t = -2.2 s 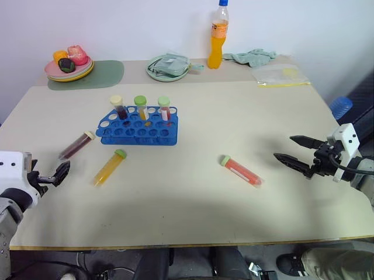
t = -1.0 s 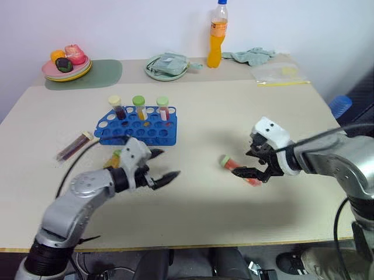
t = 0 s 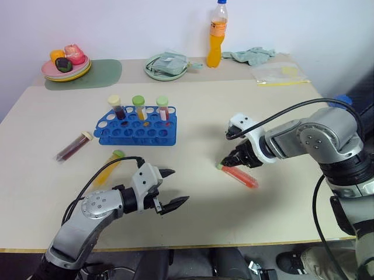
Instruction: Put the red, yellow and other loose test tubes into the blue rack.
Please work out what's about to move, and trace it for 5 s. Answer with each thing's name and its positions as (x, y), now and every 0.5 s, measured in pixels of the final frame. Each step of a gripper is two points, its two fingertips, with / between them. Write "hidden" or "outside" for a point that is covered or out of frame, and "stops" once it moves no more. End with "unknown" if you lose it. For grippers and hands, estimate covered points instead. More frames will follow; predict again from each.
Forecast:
red test tube with pale green cap: (238, 176) (238, 174) (238, 174) (234, 171) (203, 141) (159, 109) (156, 114) (154, 114) (150, 116) stops
left gripper: (175, 171)/(189, 197) (172, 168)/(186, 193) (176, 169)/(189, 195) (175, 168)/(188, 193) (153, 157)/(169, 176) (111, 142)/(135, 151) (102, 144)/(127, 152) (104, 146)/(128, 154) (105, 146)/(129, 155) (107, 146)/(130, 155) (109, 144)/(132, 153)
right gripper: (221, 163)/(229, 155) (222, 166)/(229, 154) (226, 171)/(233, 161) (225, 169)/(232, 160) (195, 138)/(204, 130) (152, 105)/(163, 99) (147, 110)/(158, 105) (146, 110)/(156, 105) (141, 113)/(151, 107) (136, 114)/(150, 103) (136, 116)/(157, 97)

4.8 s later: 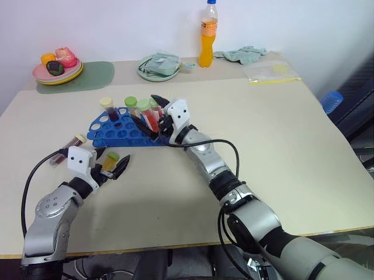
red test tube with pale green cap: (150, 118) (151, 118) (151, 118) (151, 118) (150, 117) (150, 122) (153, 126) (155, 128) (158, 130) stops
left gripper: (107, 146)/(130, 155) (111, 141)/(135, 150) (113, 143)/(136, 152) (111, 146)/(134, 155) (110, 148)/(134, 156) (110, 146)/(134, 155) (113, 144)/(136, 153) (104, 143)/(126, 154) (95, 141)/(116, 156) (93, 143)/(113, 159) (98, 156)/(115, 169)
right gripper: (130, 115)/(151, 95) (146, 118)/(166, 99) (148, 128)/(165, 109) (140, 123)/(155, 108) (146, 121)/(154, 113) (145, 126)/(155, 120) (149, 131)/(159, 124) (164, 143)/(174, 129) (179, 155)/(188, 133) (192, 166)/(200, 138) (195, 181)/(200, 152)

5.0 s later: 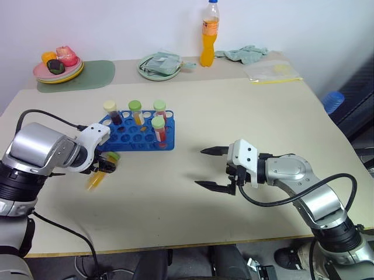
red test tube with pale green cap: (160, 132) (162, 131) (166, 131) (167, 131) (166, 131) (165, 131) stops
yellow test tube with green cap: (102, 171) (114, 152) (129, 129) (142, 118) (142, 119) (144, 120) (143, 121) (141, 127) (140, 131) (139, 131) (137, 131)
dark brown test tube with cream cap: hidden (71, 148) (74, 146) (76, 146) (74, 147) (74, 147) (74, 147) (74, 147) (73, 147) (72, 147) (66, 137)
left gripper: (98, 156)/(115, 169) (111, 145)/(122, 150) (123, 124)/(136, 126) (135, 114)/(148, 114) (135, 116)/(148, 115) (137, 117)/(149, 117) (135, 118)/(148, 118) (108, 106)/(130, 107) (71, 92)/(104, 97) (69, 120)/(91, 132) (64, 131)/(75, 138)
right gripper: (195, 181)/(200, 152) (189, 177)/(197, 149) (183, 172)/(194, 146) (179, 169)/(192, 143) (178, 168)/(191, 143) (178, 168)/(191, 143) (177, 168)/(190, 143) (178, 168)/(191, 143) (180, 169)/(192, 143) (184, 175)/(193, 146) (185, 176)/(194, 148)

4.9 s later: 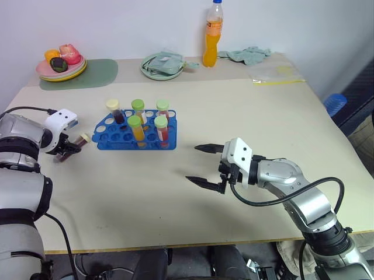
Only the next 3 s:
dark brown test tube with cream cap: (72, 149) (42, 91) (80, 113) (109, 119) (115, 119) (119, 128) (117, 128)
left gripper: (71, 142)/(81, 150) (37, 87)/(51, 92) (72, 112)/(87, 110) (102, 116)/(115, 116) (108, 116)/(121, 116) (113, 121)/(129, 120) (63, 122)/(91, 125)
right gripper: (185, 176)/(194, 148) (186, 177)/(196, 148) (181, 163)/(192, 136) (181, 163)/(192, 137) (181, 163)/(192, 138) (181, 163)/(192, 138) (217, 147)/(231, 123)

